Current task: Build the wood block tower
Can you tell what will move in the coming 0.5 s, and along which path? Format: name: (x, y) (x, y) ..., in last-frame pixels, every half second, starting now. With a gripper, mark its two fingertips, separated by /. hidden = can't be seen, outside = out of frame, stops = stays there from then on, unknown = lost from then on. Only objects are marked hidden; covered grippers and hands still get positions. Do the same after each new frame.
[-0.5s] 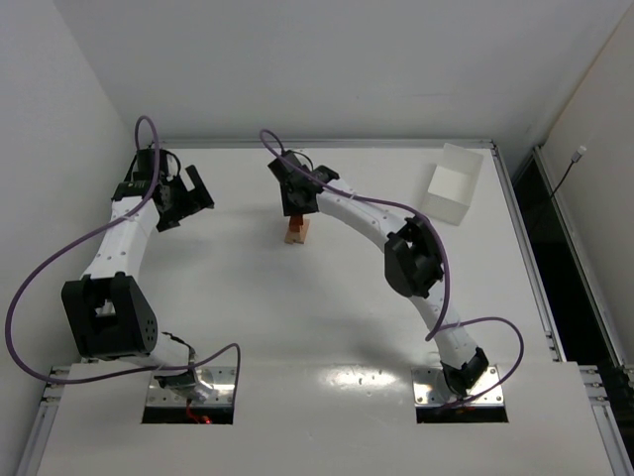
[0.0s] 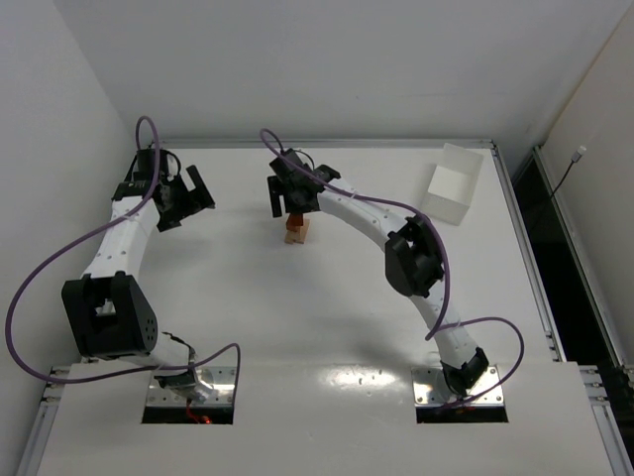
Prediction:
robot's left gripper: (185, 222)/(215, 206) (200, 234)/(231, 224)
robot's right gripper: (280, 213)/(307, 208) (309, 187)/(339, 177)

